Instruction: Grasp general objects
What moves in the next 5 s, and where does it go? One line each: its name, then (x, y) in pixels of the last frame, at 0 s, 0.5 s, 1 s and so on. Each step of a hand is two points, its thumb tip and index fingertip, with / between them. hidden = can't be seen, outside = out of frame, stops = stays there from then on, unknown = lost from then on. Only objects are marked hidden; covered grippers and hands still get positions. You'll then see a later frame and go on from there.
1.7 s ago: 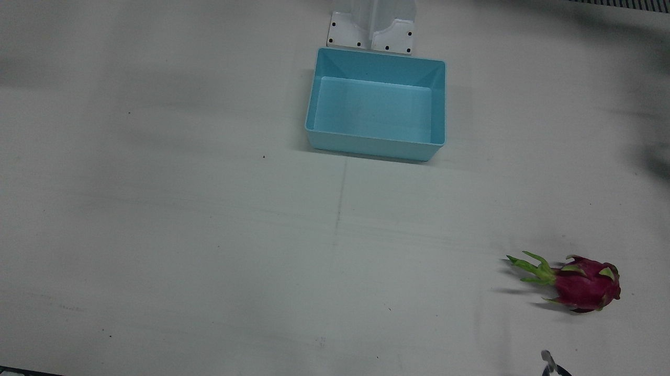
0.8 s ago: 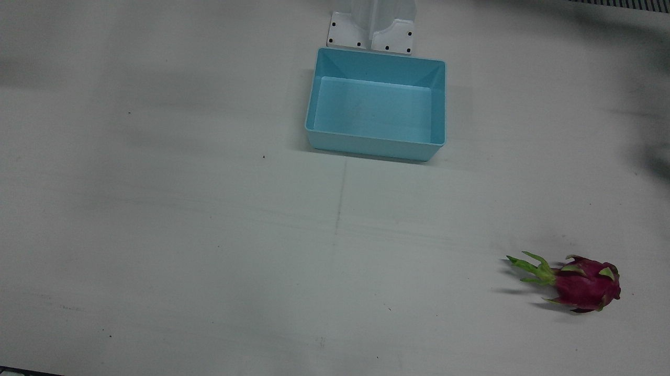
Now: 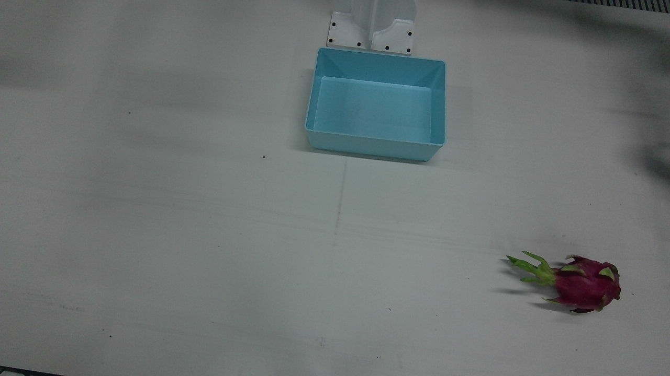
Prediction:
five-fingered robot hand: outside outside outside outside (553, 230)/(562, 338) (552, 236)/(559, 342) (558, 237)/(566, 339) (559, 240)/(573, 342) (557, 244)/(580, 347) (557, 246)/(583, 342) (560, 246)/(584, 325)

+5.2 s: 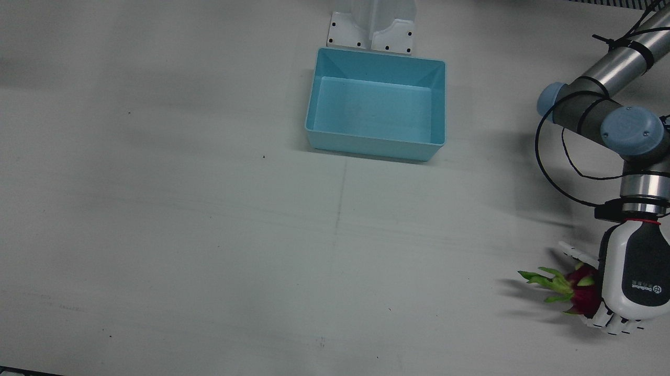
dragon fruit: (588, 289) (607, 277) (610, 252) (613, 227) (532, 145) (460, 79) (440, 59) (436, 51) (431, 44) stops
five-fingered robot hand: (561, 245)/(584, 319) (566, 228)/(606, 310) (580, 198)/(595, 284) (594, 169)/(584, 258) (542, 118)/(496, 163) (485, 61)/(424, 88) (468, 38)/(406, 66) (464, 30)/(402, 57) (460, 23)/(398, 49) stops

